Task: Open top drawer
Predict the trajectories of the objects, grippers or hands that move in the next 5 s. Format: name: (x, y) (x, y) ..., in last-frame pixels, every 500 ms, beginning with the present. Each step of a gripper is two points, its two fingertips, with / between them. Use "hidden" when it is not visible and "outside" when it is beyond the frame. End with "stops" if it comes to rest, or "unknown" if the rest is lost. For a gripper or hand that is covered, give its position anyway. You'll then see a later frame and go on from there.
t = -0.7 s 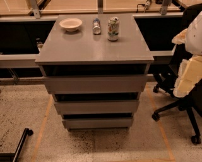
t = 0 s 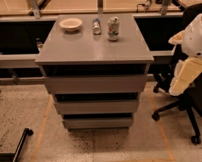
robot gripper: (169, 41)/(173, 93) (165, 43)/(167, 92) (161, 44)/(162, 90) (150, 52)/(149, 95) (140, 57)/(141, 97) (136, 60)/(138, 98) (135, 65)/(137, 101) (135, 69)/(135, 103) (131, 70)/(131, 102) (128, 71)/(128, 99) (126, 72)/(126, 97)

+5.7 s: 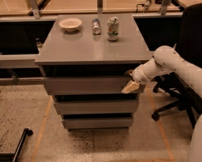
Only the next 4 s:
grey top drawer: (95, 82) (94, 84) (94, 85) (94, 86) (94, 86) (95, 87) (95, 88) (95, 89) (94, 95)
robot gripper: (125, 74)/(123, 92) (124, 78)/(123, 87) (123, 82)/(123, 89) (122, 83)/(123, 90) (122, 83)/(122, 91) (125, 84)/(127, 100) (128, 85)/(132, 110) (129, 88)/(134, 112) (131, 94)/(137, 116)

